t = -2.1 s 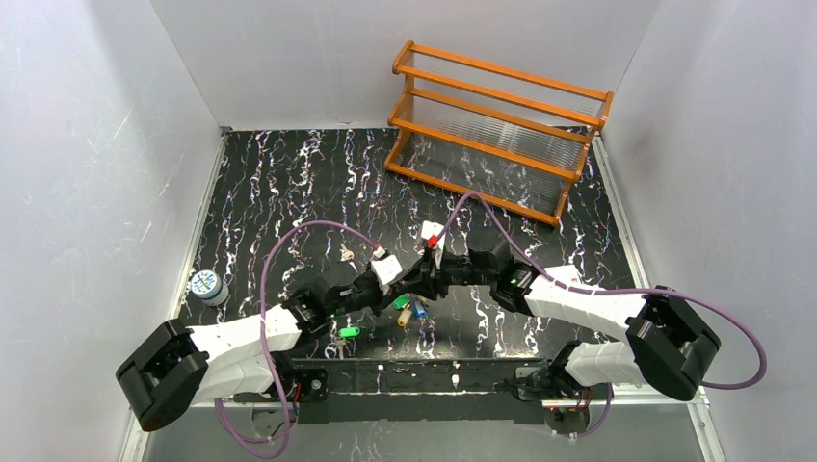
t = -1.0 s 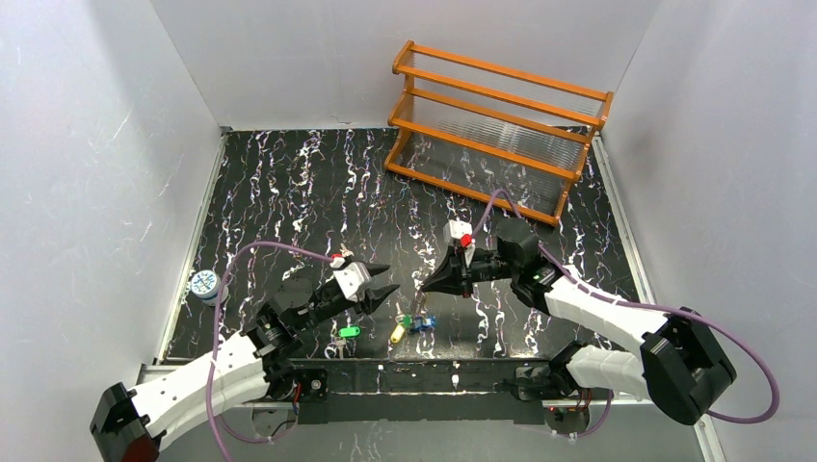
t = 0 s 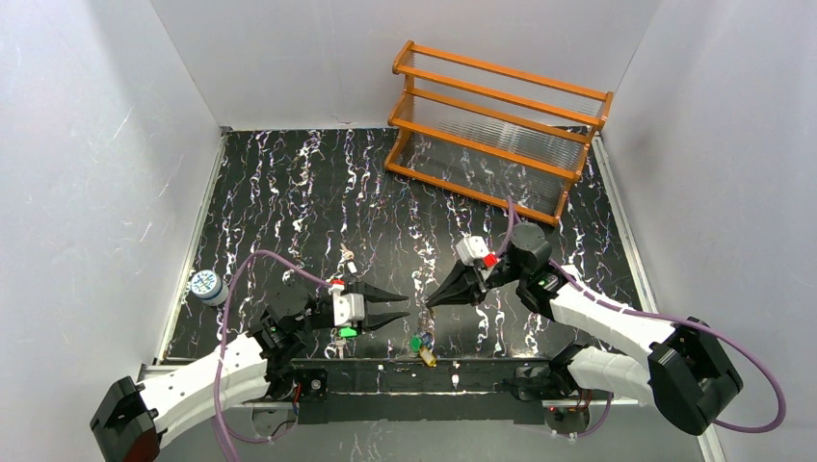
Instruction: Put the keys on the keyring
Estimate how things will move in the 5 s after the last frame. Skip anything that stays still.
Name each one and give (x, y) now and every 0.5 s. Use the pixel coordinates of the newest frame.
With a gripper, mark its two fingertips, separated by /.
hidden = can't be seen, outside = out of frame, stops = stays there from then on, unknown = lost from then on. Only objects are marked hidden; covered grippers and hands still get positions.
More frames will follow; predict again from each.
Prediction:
large metal keyring with colored tagged keys: (425, 334) (420, 323) (421, 322) (421, 320) (421, 317) (421, 306) (422, 288) (419, 283) (418, 276) (415, 272) (406, 280)
robot's left gripper: (409, 299)/(410, 311) (414, 292)/(416, 301) (418, 290)/(421, 301) (418, 288)/(420, 293) (420, 289)/(422, 296) (411, 276)/(417, 290) (406, 267)/(413, 281) (406, 257)/(414, 271) (386, 258)/(410, 280) (367, 274)/(397, 283) (367, 286)/(390, 286)
robot's right gripper: (425, 302)/(425, 302) (422, 293)/(422, 293) (422, 292)/(422, 292) (422, 292)/(422, 292) (423, 293)/(423, 293) (425, 275)/(425, 275) (425, 257)/(425, 257) (431, 260)/(431, 260) (448, 252)/(478, 258) (424, 243)/(446, 244) (414, 302)/(422, 302)

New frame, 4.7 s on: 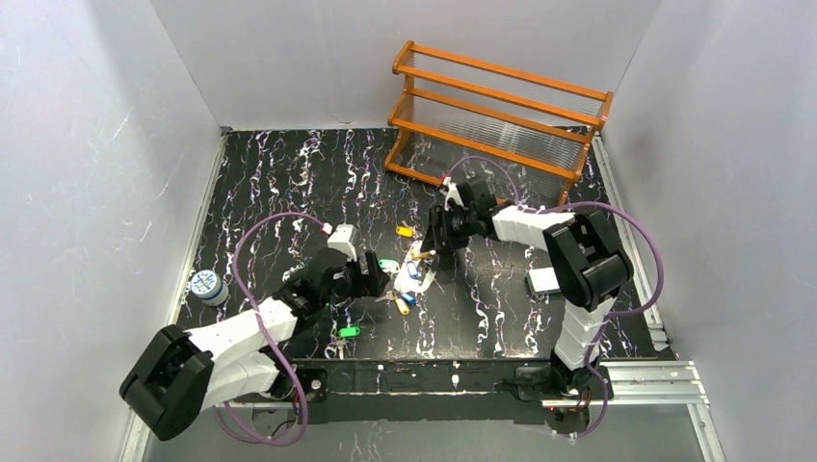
large metal keyring with colored tagged keys: (414, 273) (398, 286) (395, 290) (409, 293) stops
robot's left gripper: (362, 275)/(388, 277) (362, 290)/(384, 288) (367, 307)/(375, 305) (379, 283)/(388, 282) (385, 255)/(402, 257) (384, 282)/(397, 297) (416, 305)/(416, 320) (427, 299)/(426, 309) (434, 299)/(433, 307) (425, 304)/(425, 307) (419, 303)/(420, 311)
robot's right gripper: (422, 252)/(436, 252) (416, 284)/(427, 284) (397, 252)/(404, 251) (422, 280)/(423, 280) (439, 288)/(446, 288) (440, 291)/(451, 291) (439, 295)/(450, 295) (440, 298)/(451, 298) (440, 298)/(451, 298) (438, 293)/(448, 293) (433, 287)/(441, 287)

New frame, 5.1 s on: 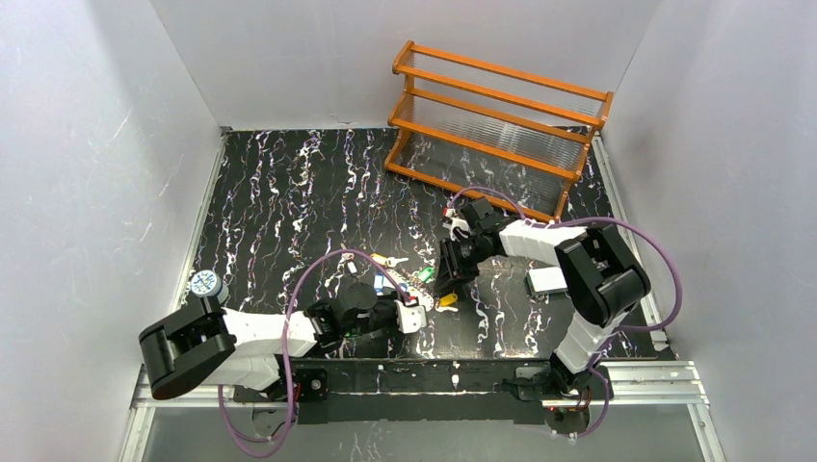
large metal keyring with colored tagged keys: (408, 292) (408, 292) (406, 289) (403, 287) (399, 285) (397, 284) (392, 284) (379, 288) (396, 308) (406, 316) (408, 316)
robot's left gripper: (418, 300)/(419, 309) (412, 298)/(415, 307) (413, 299)/(415, 308) (417, 293)/(419, 301) (422, 283)/(426, 292) (424, 282)/(426, 286) (418, 278)/(419, 280) (404, 274)/(405, 275) (407, 289)/(408, 291) (414, 297)/(415, 299) (415, 296)/(416, 298)
robot's right gripper: (435, 289)/(440, 289) (434, 295)/(434, 295) (429, 288)/(429, 288) (425, 281)/(425, 281) (424, 279)/(424, 279) (424, 280)/(424, 280) (421, 276)/(423, 278) (419, 252)/(433, 253) (420, 294)/(419, 274) (411, 306)/(409, 291) (415, 295)/(414, 288)

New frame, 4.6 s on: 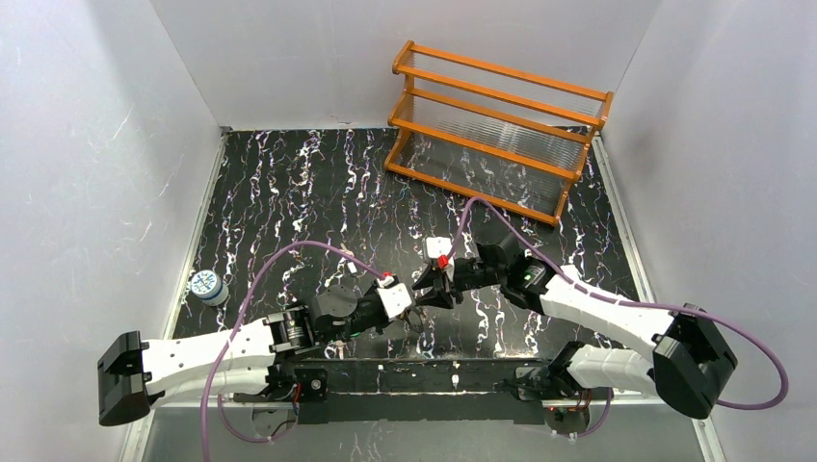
robot's left gripper: (414, 297)/(415, 299) (415, 297)/(416, 299) (415, 295)/(416, 297) (406, 278)/(414, 294) (397, 292)/(405, 308) (408, 299)/(412, 309) (404, 293)/(408, 301) (409, 297)/(413, 307) (410, 298)/(412, 303) (411, 298)/(412, 300) (415, 293)/(416, 295)

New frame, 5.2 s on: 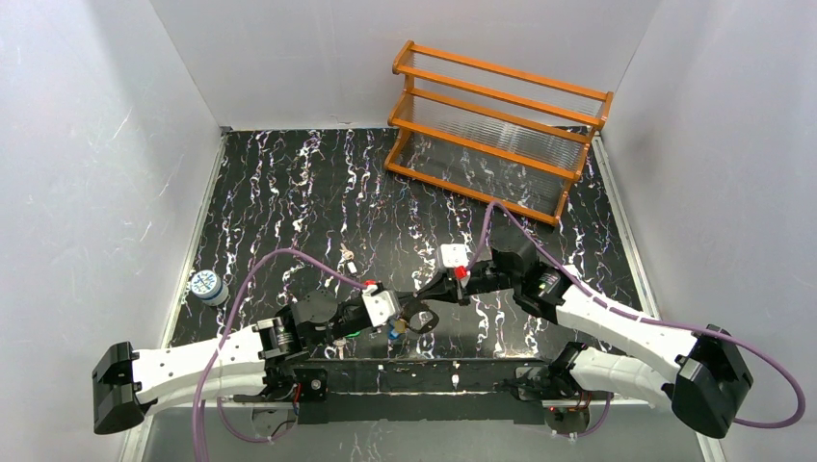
large metal keyring with colored tagged keys: (414, 319) (413, 318) (412, 318) (412, 315) (412, 312) (404, 287) (386, 240) (348, 242) (310, 244) (300, 250) (304, 248)
robot's left gripper: (414, 294)/(415, 296) (407, 284)/(413, 298) (410, 291)/(413, 298) (415, 296)/(416, 298) (405, 289)/(406, 291) (396, 263)/(398, 265) (369, 214)/(371, 215) (299, 200)/(300, 201) (294, 218)/(296, 218) (288, 225)/(289, 225) (291, 225)/(292, 226)
robot's right gripper: (416, 294)/(416, 294) (415, 294)/(415, 294) (414, 297)/(414, 297) (415, 296)/(415, 296) (416, 311)/(413, 270) (413, 298)/(416, 259) (412, 274)/(427, 243) (399, 274)/(419, 255) (371, 287)/(384, 277) (358, 268)/(367, 266) (356, 257)/(362, 259)

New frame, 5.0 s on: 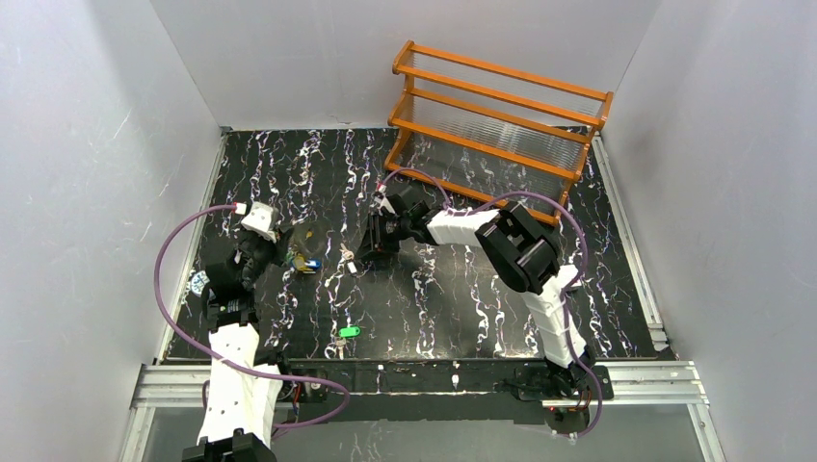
large metal keyring with colored tagged keys: (304, 248) (305, 246) (307, 246) (322, 249) (388, 274) (401, 285) (403, 287) (407, 294) stops
key with black and white tag: (349, 260) (348, 261) (353, 259) (389, 247) (435, 238) (431, 254) (422, 273) (415, 279) stops
robot's left gripper: (291, 225)/(293, 226) (293, 224)/(294, 225) (294, 224)/(296, 225) (316, 226)/(317, 227) (389, 253)/(389, 255) (401, 265)/(402, 267) (401, 269)/(402, 271) (404, 274)/(404, 276) stops
robot's right gripper: (356, 257)/(362, 259) (349, 256)/(354, 258) (351, 257)/(351, 257) (394, 233)/(394, 233) (439, 230)/(439, 230) (437, 244)/(437, 244) (424, 263)/(424, 263) (413, 271)/(413, 271) (412, 269)/(412, 269) (407, 274)/(407, 274) (409, 267)/(409, 267)

